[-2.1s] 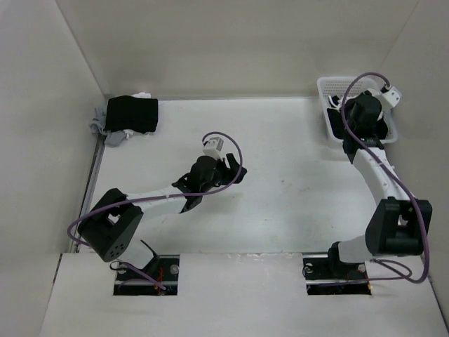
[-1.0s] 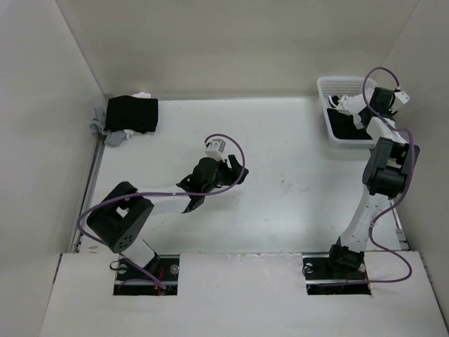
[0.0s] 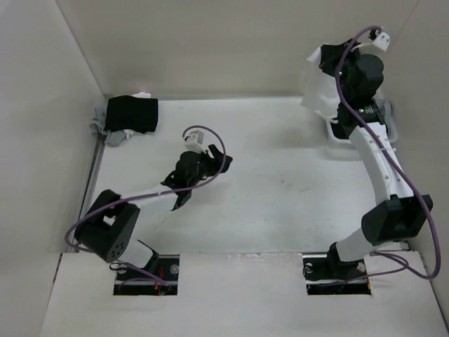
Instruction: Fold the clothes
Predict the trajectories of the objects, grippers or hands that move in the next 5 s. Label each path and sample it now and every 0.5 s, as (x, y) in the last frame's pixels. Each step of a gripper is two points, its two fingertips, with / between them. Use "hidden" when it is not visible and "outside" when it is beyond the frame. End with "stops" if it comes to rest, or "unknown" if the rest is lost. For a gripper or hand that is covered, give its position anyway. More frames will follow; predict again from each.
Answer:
white tank top: (326, 84) (245, 147) (223, 181) (223, 181) (223, 181) (224, 169) (222, 133) (208, 137) (207, 143) stops
robot's left gripper: (218, 159)/(230, 157) (173, 157)/(182, 150) (187, 177)/(196, 171) (192, 168)/(199, 163) (197, 168)/(198, 167) (198, 164)/(198, 163) (182, 96)/(182, 95) (170, 133)/(172, 132) (154, 184)/(158, 178) (171, 172)/(177, 166) (178, 166)/(179, 165)
robot's right gripper: (325, 45)/(325, 45) (251, 159)/(252, 159) (263, 188)/(266, 189) (241, 165)/(250, 165) (227, 165)/(235, 164) (236, 164)/(236, 164) (247, 89)/(247, 89) (251, 144)/(251, 144) (247, 187)/(255, 187) (226, 176)/(232, 176) (217, 163)/(219, 164)

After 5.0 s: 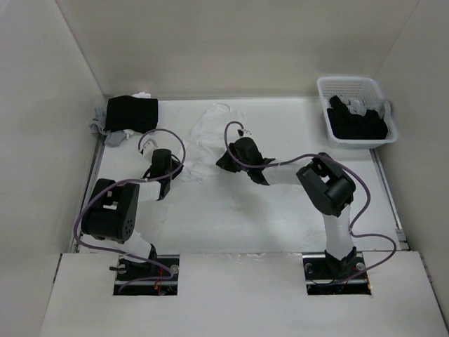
white tank top: (207, 143) (218, 156) (230, 169) (241, 183) (243, 185) (243, 185) (243, 185) (238, 173) (233, 174) (229, 191) (233, 192)
robot's left gripper: (178, 163)/(179, 163) (191, 126)/(192, 125) (214, 147)/(216, 146) (233, 183)/(237, 183) (202, 194)/(212, 191) (201, 169)/(209, 165) (217, 163)/(219, 162) (217, 145)/(218, 145) (194, 126)/(195, 126) (196, 135)/(197, 135) (191, 142)/(196, 139)
robot's right gripper: (218, 162)/(218, 162) (243, 124)/(243, 124) (264, 184)/(264, 184) (280, 209)/(280, 209) (281, 202)/(281, 202) (262, 162)/(274, 166) (255, 151)/(261, 153) (260, 140)/(260, 140) (280, 139)/(280, 139) (275, 145)/(275, 145) (262, 132)/(266, 133)

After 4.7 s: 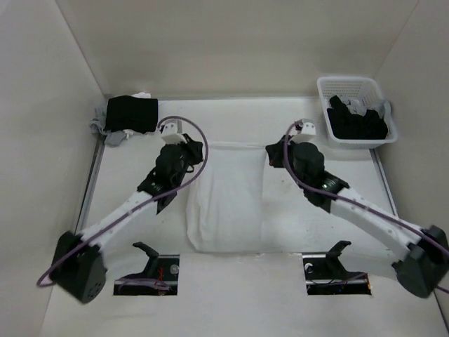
white tank top: (227, 197) (239, 187) (239, 187) (239, 187) (240, 186) (234, 182) (220, 183) (206, 183) (213, 179) (222, 176) (224, 175)
robot's left gripper: (199, 142)/(201, 142) (205, 143)/(207, 142) (216, 213)/(221, 213) (216, 223)/(222, 223) (218, 224)/(220, 224) (204, 178)/(205, 178) (169, 180)/(170, 179) (156, 175)/(157, 174) (164, 172)/(164, 171) (169, 186)/(170, 185) (170, 185)/(170, 184)
robot's right gripper: (267, 145)/(267, 145) (266, 134)/(270, 136) (279, 169)/(280, 169) (280, 174)/(281, 174) (277, 173)/(283, 174) (267, 180)/(278, 183) (245, 208)/(254, 209) (227, 188)/(234, 190) (251, 171)/(251, 171) (256, 166)/(263, 168) (250, 195)/(257, 197)

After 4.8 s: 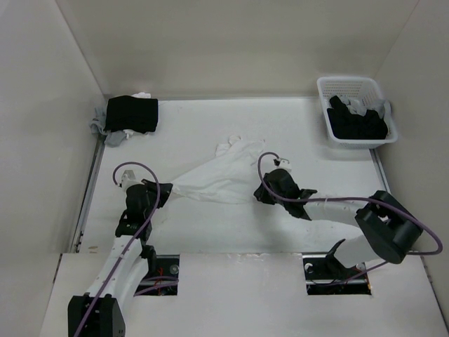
white tank top: (224, 175) (224, 175) (224, 175) (223, 165) (217, 178) (219, 105) (224, 138) (224, 169) (224, 164) (225, 159) (225, 157)
robot's left gripper: (169, 185)/(170, 184) (169, 185)/(169, 184) (169, 184)/(170, 183) (150, 134)/(151, 134) (157, 120)/(158, 119) (159, 84)/(160, 83) (172, 154)/(172, 153) (178, 188)/(179, 187) (174, 164)/(175, 163) (180, 144)/(182, 140) (176, 168)/(180, 163)
robot's right gripper: (255, 192)/(258, 193) (246, 196)/(249, 198) (250, 197)/(250, 197) (304, 149)/(304, 149) (280, 123)/(280, 123) (278, 83)/(278, 83) (274, 154)/(274, 154) (269, 207)/(269, 207) (271, 159)/(271, 159) (267, 137)/(270, 139) (268, 162)/(270, 163)

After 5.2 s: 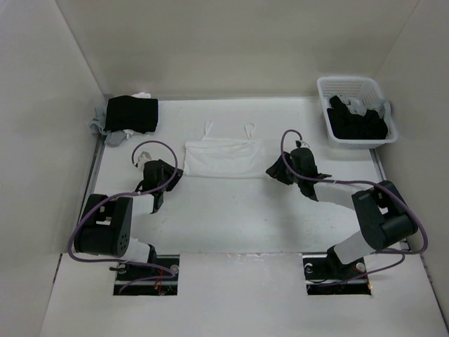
white tank top: (225, 157) (225, 157) (225, 157) (223, 171) (221, 202) (226, 181) (229, 167) (229, 172) (229, 179) (229, 180) (232, 182)
robot's left gripper: (177, 176)/(181, 170) (181, 172)/(183, 169) (183, 172)/(183, 171) (168, 148)/(169, 147) (159, 173)/(160, 173) (179, 163)/(180, 162) (182, 144)/(182, 143) (181, 171)/(182, 170) (177, 185)/(180, 182) (205, 170)/(208, 168) (191, 178)/(194, 175)
robot's right gripper: (267, 170)/(273, 173) (266, 173)/(270, 175) (266, 174)/(266, 174) (279, 163)/(279, 163) (279, 189)/(279, 189) (269, 159)/(269, 159) (271, 145)/(271, 145) (277, 172)/(277, 172) (274, 177)/(281, 182) (267, 171)/(272, 174) (275, 177)/(275, 177)

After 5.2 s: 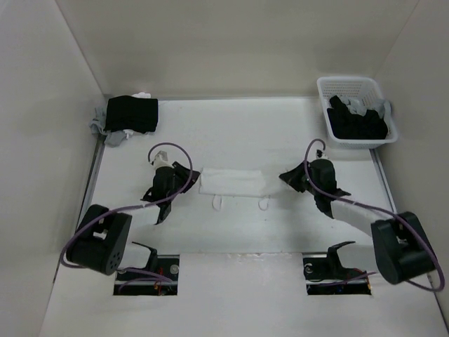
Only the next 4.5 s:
robot's left gripper: (195, 175)/(198, 172) (198, 172)/(201, 170) (188, 170)/(191, 167) (220, 170)/(222, 168) (212, 181)/(214, 180) (209, 180)/(214, 177) (212, 177)/(214, 176) (209, 177)/(210, 176) (203, 187)/(205, 185) (219, 192)/(221, 191)
robot's right gripper: (280, 176)/(280, 176) (248, 163)/(248, 163) (209, 172)/(217, 173) (242, 169)/(242, 170) (237, 173)/(241, 174) (238, 171)/(242, 171) (241, 176)/(245, 177) (247, 177)/(251, 178) (249, 180)/(253, 181) (251, 180)/(256, 182)

